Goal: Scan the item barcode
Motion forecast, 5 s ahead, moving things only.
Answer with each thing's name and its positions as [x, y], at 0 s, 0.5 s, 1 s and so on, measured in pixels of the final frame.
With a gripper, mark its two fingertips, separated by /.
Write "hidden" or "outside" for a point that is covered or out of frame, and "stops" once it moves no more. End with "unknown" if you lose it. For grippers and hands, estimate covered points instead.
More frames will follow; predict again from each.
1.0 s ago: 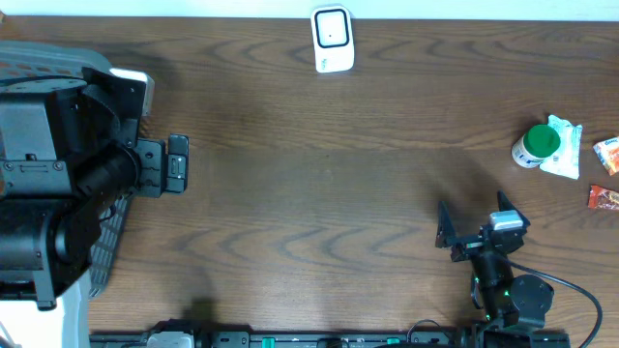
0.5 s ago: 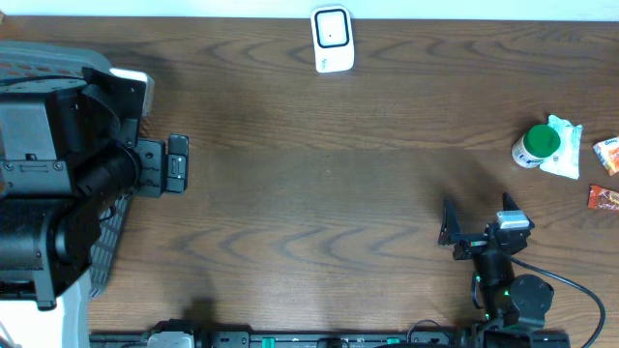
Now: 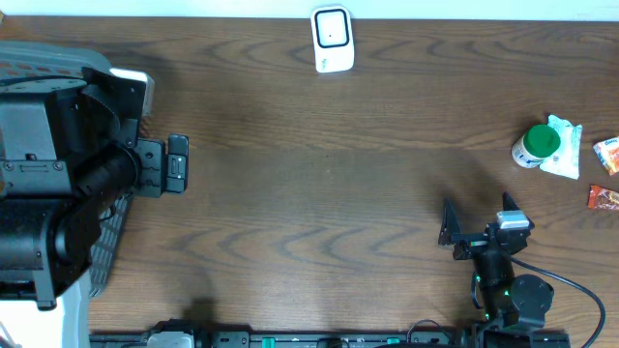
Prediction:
robot's left gripper: [111, 130]/[180, 144] [116, 117]/[187, 131] [141, 172]/[204, 183] [169, 198]/[222, 207] [172, 201]/[223, 209] [163, 200]/[215, 205] [158, 197]/[211, 199] stops

